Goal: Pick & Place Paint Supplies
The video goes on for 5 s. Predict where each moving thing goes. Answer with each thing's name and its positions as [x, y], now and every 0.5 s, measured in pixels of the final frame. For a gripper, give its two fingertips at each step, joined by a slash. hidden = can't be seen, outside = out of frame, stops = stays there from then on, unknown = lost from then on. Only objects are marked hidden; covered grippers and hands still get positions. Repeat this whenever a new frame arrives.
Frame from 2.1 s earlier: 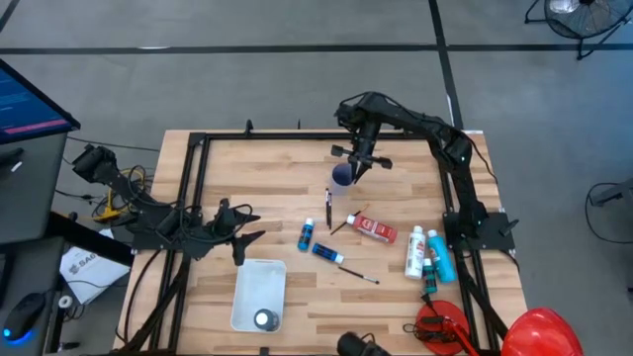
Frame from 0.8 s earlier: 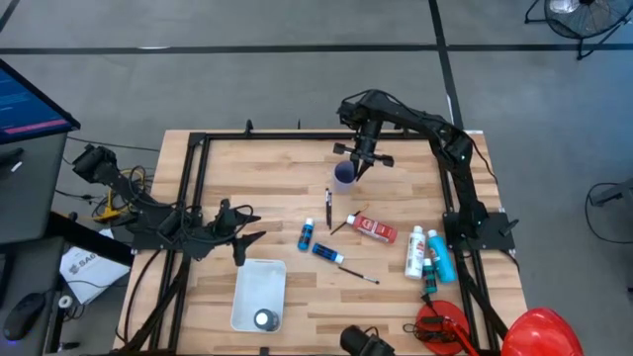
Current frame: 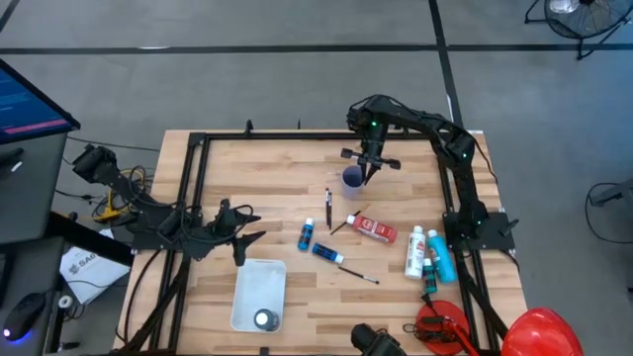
robot's right gripper: [364, 185]/[364, 185] [362, 184]/[364, 185] [357, 180]/[363, 181] [355, 177]/[361, 179] [355, 177]/[361, 178] [359, 172]/[365, 173] [378, 167]/[382, 163] [390, 183]/[395, 178] [367, 222]/[370, 215] [382, 226]/[385, 221] [378, 237]/[380, 231]

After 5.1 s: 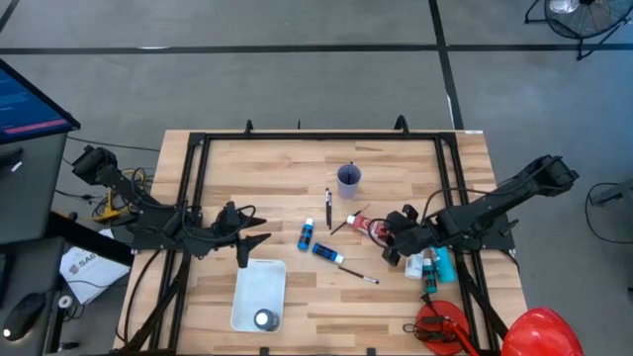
red paint bottle: [373, 228] [373, 228] [373, 228] [372, 228] [371, 228] [370, 227] [372, 228] [375, 228] [369, 226] [355, 222] [322, 238]
robot's left gripper: [267, 221]/[271, 233] [267, 221]/[271, 233] [267, 221]/[271, 233] [268, 221]/[272, 233] [268, 221]/[272, 233] [268, 221]/[272, 233] [268, 221]/[272, 233] [268, 221]/[272, 233] [268, 221]/[272, 233] [278, 227]/[280, 242] [290, 231]/[290, 247]
robot's right gripper: [378, 236]/[380, 231] [377, 235]/[380, 230] [377, 247]/[381, 235] [380, 232]/[385, 220] [379, 237]/[384, 225] [378, 238]/[384, 226] [383, 241]/[392, 228] [380, 242]/[389, 229] [367, 241]/[372, 234] [348, 241]/[348, 230] [321, 255]/[320, 241]

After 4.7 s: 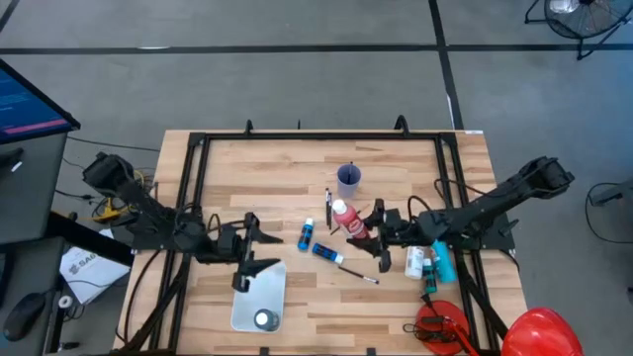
red paint bottle: [350, 221] [304, 249] [296, 257] [302, 263] [297, 257] [297, 256] [298, 257] [299, 259] [305, 253] [313, 242] [303, 251]
robot's left gripper: [284, 241]/[282, 258] [291, 231]/[291, 246] [291, 225]/[293, 249] [291, 245]/[285, 275] [292, 241]/[289, 270] [293, 243]/[290, 268] [290, 246]/[287, 269] [289, 248]/[284, 270] [296, 247]/[292, 268] [297, 252]/[291, 276] [295, 232]/[292, 254]
robot's right gripper: [346, 241]/[346, 228] [300, 263]/[300, 249] [294, 269]/[294, 255] [301, 270]/[301, 255] [297, 269]/[297, 255] [299, 267]/[299, 253] [300, 269]/[301, 255] [302, 271]/[302, 257] [301, 270]/[301, 256] [308, 261]/[306, 247] [296, 266]/[294, 252]

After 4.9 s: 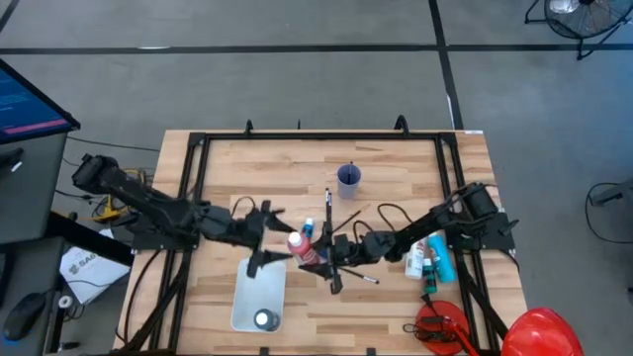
red paint bottle: [304, 250] [300, 253] [300, 251] [296, 252] [293, 253] [286, 255] [263, 262] [250, 271] [250, 282] [247, 297] [255, 284]
robot's left gripper: [298, 233]/[295, 256] [293, 233]/[290, 254] [302, 238]/[300, 260] [306, 235]/[303, 255] [305, 242]/[303, 256] [292, 245]/[292, 259] [266, 254]/[267, 268] [252, 264]/[254, 277] [252, 271]/[255, 284] [250, 288]/[252, 301] [257, 276]/[260, 289]

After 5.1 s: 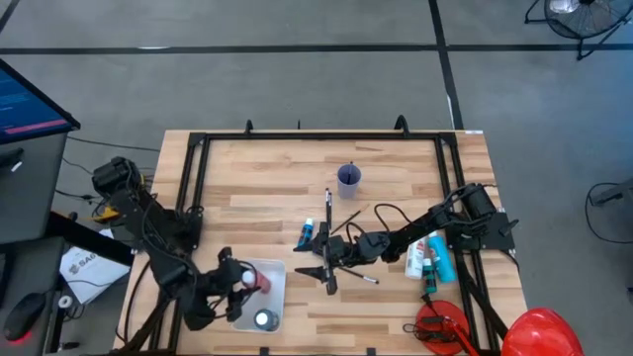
red paint bottle: [256, 282] [256, 269] stops
robot's left gripper: [259, 273]/[261, 286] [259, 261]/[263, 273] [253, 255]/[258, 266] [251, 254]/[256, 269] [247, 256]/[254, 277] [244, 257]/[248, 275] [244, 253]/[248, 271] [244, 240]/[247, 259] [249, 220]/[258, 239] [265, 218]/[275, 238] [269, 206]/[280, 226]
robot's right gripper: [294, 269]/[293, 250] [294, 269]/[293, 251] [294, 267]/[293, 249] [294, 267]/[293, 249] [294, 267]/[293, 249] [294, 268]/[293, 250] [294, 268]/[293, 250] [294, 268]/[293, 250] [293, 265]/[292, 248] [302, 244]/[298, 230] [327, 242]/[325, 226]

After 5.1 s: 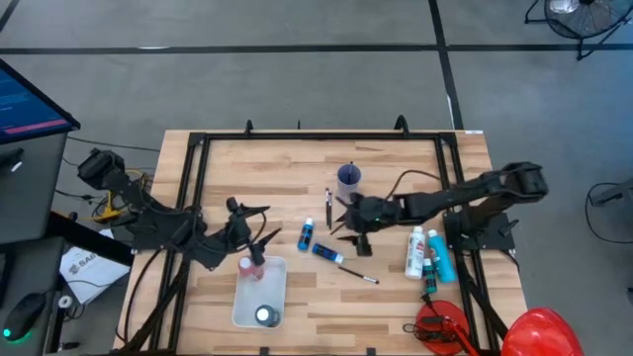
thin brown-tipped paintbrush: [349, 220] [349, 220] [349, 220] [349, 220] [349, 220] [349, 220] [348, 216] [345, 213] [338, 224] [334, 226] [328, 231]
white-tipped black paintbrush: [327, 207] [327, 207] [327, 207] [327, 207] [327, 207] [327, 207] [314, 191] [294, 165] [286, 150] stops
black paintbrush with silver ferrule: [330, 211] [330, 211] [330, 211] [330, 211] [330, 211] [330, 211] [326, 200] [320, 186] stops
robot's left gripper: [271, 207]/[281, 227] [276, 204]/[286, 224] [278, 203]/[287, 223] [282, 202]/[290, 222] [282, 202]/[290, 222] [284, 206]/[291, 226] [285, 208]/[292, 229] [292, 214]/[296, 235] [306, 217]/[308, 237] [311, 220]/[311, 241] [310, 221]/[311, 236]
robot's right gripper: [339, 239]/[337, 223] [364, 215]/[367, 202] [367, 214]/[367, 199] [371, 210]/[371, 196] [365, 213]/[364, 199] [366, 212]/[366, 205] [369, 210]/[369, 209] [367, 220]/[367, 220] [355, 224]/[355, 224] [351, 227]/[351, 227] [350, 234]/[350, 234]

